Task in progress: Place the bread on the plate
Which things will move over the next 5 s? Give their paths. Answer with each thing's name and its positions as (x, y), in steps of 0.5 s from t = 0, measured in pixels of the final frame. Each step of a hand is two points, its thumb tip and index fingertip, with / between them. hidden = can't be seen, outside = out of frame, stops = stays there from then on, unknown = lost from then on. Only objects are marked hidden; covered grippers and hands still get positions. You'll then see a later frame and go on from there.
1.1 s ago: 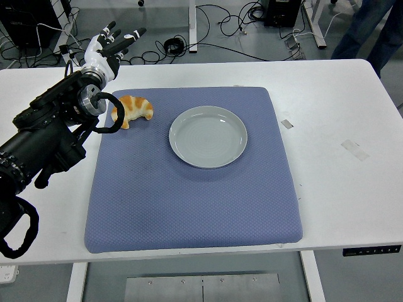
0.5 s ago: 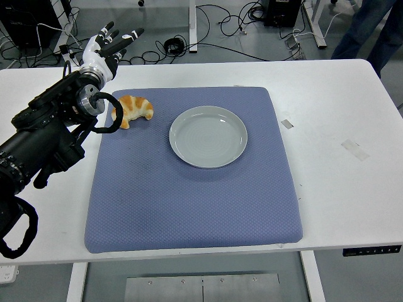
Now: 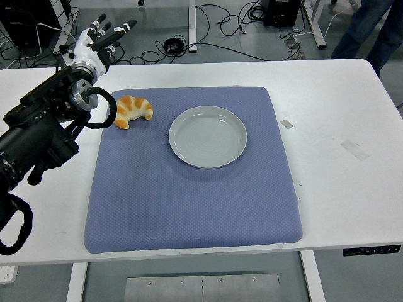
black and white robot hand: (135, 21)/(105, 15) (127, 12)/(97, 5) (136, 13)/(101, 0) (120, 14)/(86, 0) (124, 54)/(109, 6) (125, 88)/(126, 42) (120, 101)/(124, 56) (133, 116)/(137, 74) (134, 119)/(138, 80) (137, 116)/(142, 92) (142, 103)/(146, 90)

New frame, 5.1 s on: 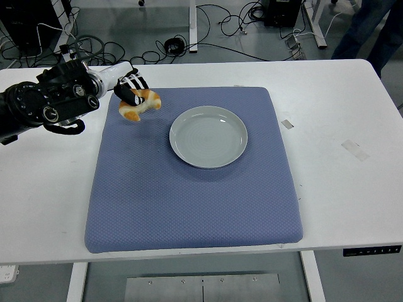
croissant: (139, 103) (168, 101) (196, 115) (207, 127) (208, 131) (210, 133) stops
black and white robot hand: (144, 100)/(147, 88) (173, 98)/(178, 86) (201, 112)/(208, 101) (213, 124)/(219, 113) (213, 128)/(220, 117) (215, 132)/(222, 113) (216, 131)/(224, 101) (218, 110)/(221, 66) (190, 68)/(179, 25) (168, 50)/(144, 17) (147, 32)/(118, 9)

